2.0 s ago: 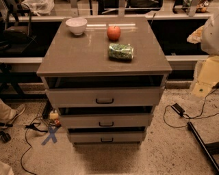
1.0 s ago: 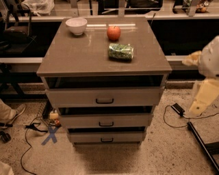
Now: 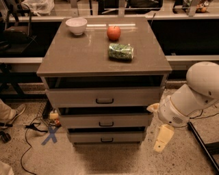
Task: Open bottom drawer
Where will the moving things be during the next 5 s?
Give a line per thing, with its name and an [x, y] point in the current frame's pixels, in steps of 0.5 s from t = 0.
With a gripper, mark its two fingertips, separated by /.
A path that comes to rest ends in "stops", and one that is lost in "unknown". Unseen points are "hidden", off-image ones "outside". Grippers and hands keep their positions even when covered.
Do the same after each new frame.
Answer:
white robot gripper with yellow fingers: [147, 109]/[157, 151] [144, 116]/[151, 156] [140, 122]/[145, 161] [137, 125]/[141, 163] [134, 128]/[137, 164] [134, 130]/[138, 164] [133, 132]/[138, 163] [131, 132]/[136, 163] [127, 132]/[131, 162] [128, 132]/[132, 162] [131, 133]/[136, 162]

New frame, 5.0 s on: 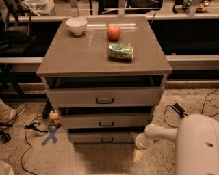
grey drawer with black handle: [106, 136] [106, 136] [106, 136] [106, 136] [106, 138] [106, 140] [106, 142] [106, 142] [106, 142] [106, 143] [106, 146]
white robot gripper with yellow fingers: [131, 133]/[136, 162] [131, 131]/[135, 159] [127, 129]/[131, 156] [128, 129]/[131, 153] [132, 133]/[131, 150] [132, 134]/[132, 152] [132, 135]/[132, 154] [133, 132]/[133, 161] [132, 136]/[134, 163] [131, 142]/[134, 164] [133, 149]/[134, 163]

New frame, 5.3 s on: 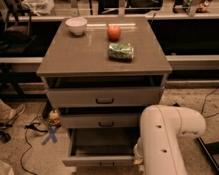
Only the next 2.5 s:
white robot gripper with yellow fingers: [134, 153]/[134, 163] [135, 154]/[135, 164] [135, 154]/[136, 165] [136, 155]/[137, 166] [138, 153]/[139, 170] [139, 151]/[142, 174]

